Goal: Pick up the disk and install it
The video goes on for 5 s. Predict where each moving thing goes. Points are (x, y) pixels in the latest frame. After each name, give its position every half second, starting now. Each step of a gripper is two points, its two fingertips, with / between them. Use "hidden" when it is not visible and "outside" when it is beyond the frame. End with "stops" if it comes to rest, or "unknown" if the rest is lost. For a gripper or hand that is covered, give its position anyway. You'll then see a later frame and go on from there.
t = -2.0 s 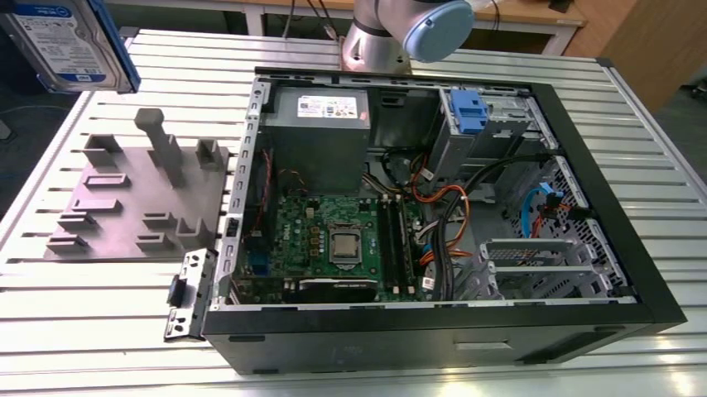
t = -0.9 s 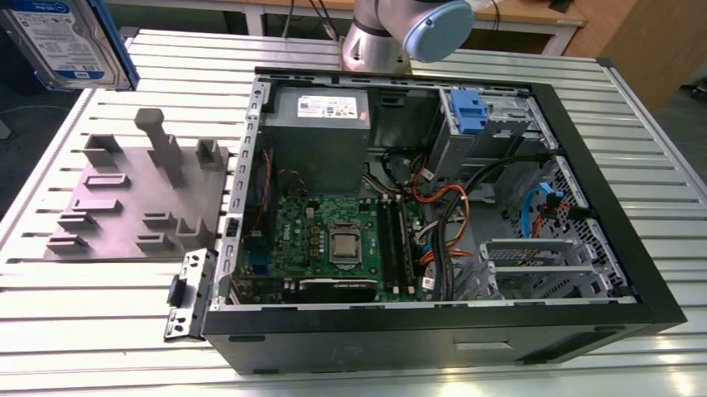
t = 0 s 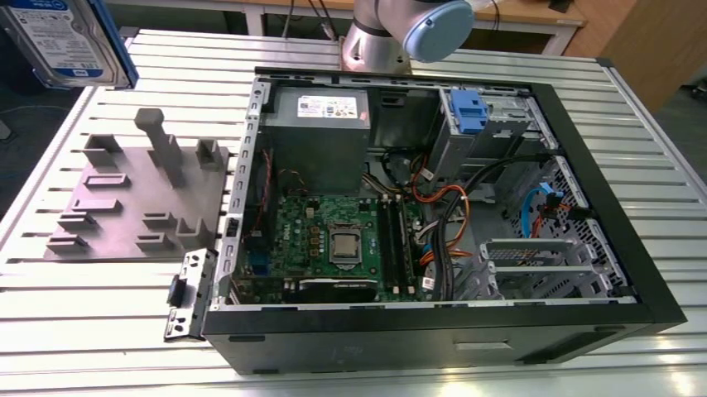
gripper: outside/(1, 2) outside/(0, 1) outside outside outside outside outside outside outside outside outside

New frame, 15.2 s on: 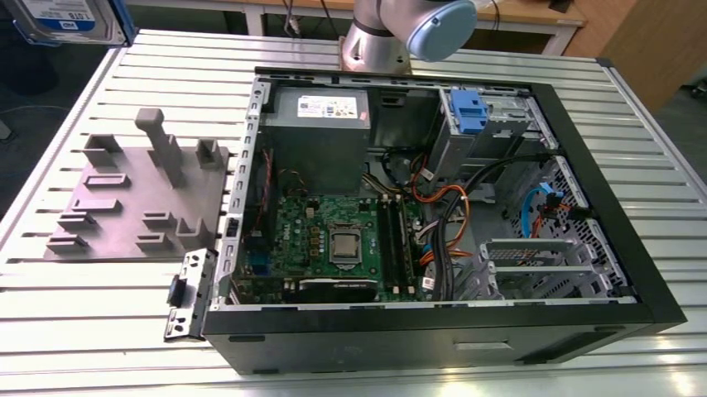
hard drive in blue caddy: (67, 18) (70, 18) (73, 18) (76, 18) (79, 18) (81, 18) (82, 18) (84, 18) stops

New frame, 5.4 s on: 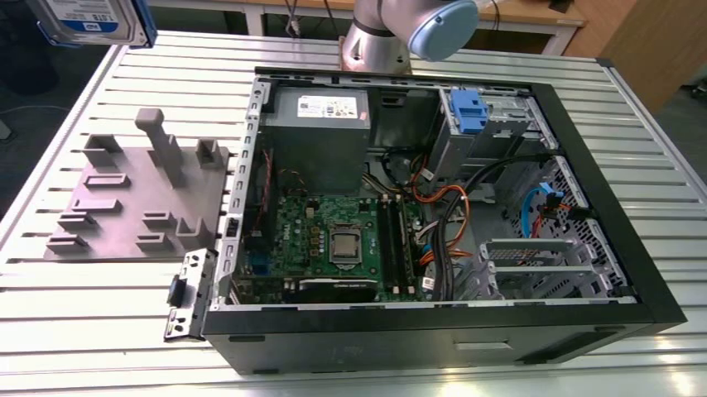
hard drive in blue caddy: (91, 19) (93, 19) (96, 19) (98, 19) (101, 19) (103, 19) (105, 19) (108, 19) stops

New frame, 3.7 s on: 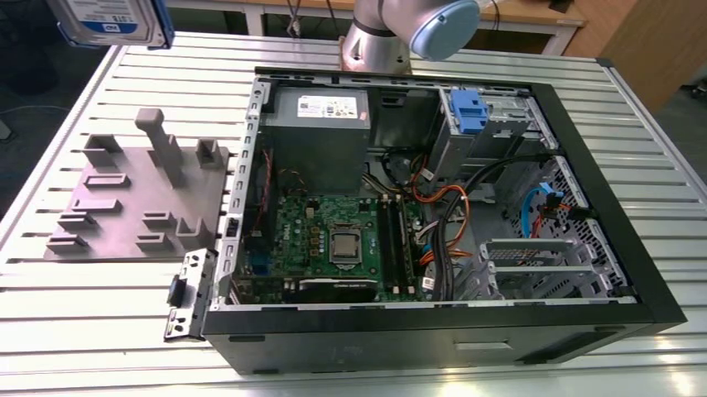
hard drive in blue caddy: (109, 19) (111, 19) (112, 19) (114, 20) (117, 20) (120, 20) (122, 20) stops

